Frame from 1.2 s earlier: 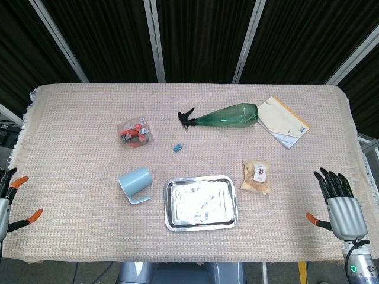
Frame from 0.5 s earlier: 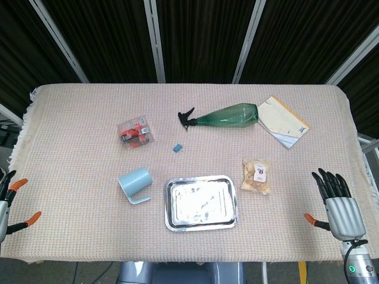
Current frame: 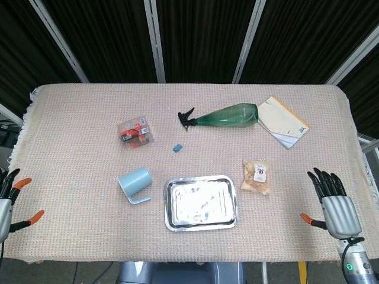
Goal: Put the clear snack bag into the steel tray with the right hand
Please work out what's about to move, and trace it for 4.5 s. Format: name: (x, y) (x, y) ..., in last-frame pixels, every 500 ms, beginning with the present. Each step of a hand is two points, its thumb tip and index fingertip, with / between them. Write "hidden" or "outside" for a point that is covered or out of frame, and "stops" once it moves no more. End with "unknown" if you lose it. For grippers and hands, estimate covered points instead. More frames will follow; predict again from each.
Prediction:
clear snack bag: (256, 176) (256, 176) (256, 176) (256, 177) (257, 179) (242, 184) (218, 192) (201, 199) (198, 202) (198, 202)
right robot hand: (301, 214)/(308, 172) (281, 206)/(280, 164) (263, 197)/(256, 158) (255, 195)/(248, 163) (252, 189)/(248, 170) (239, 192)/(236, 176) (219, 201)/(207, 179) (215, 203)/(199, 171) (251, 196)/(244, 159) (285, 193)/(288, 159)

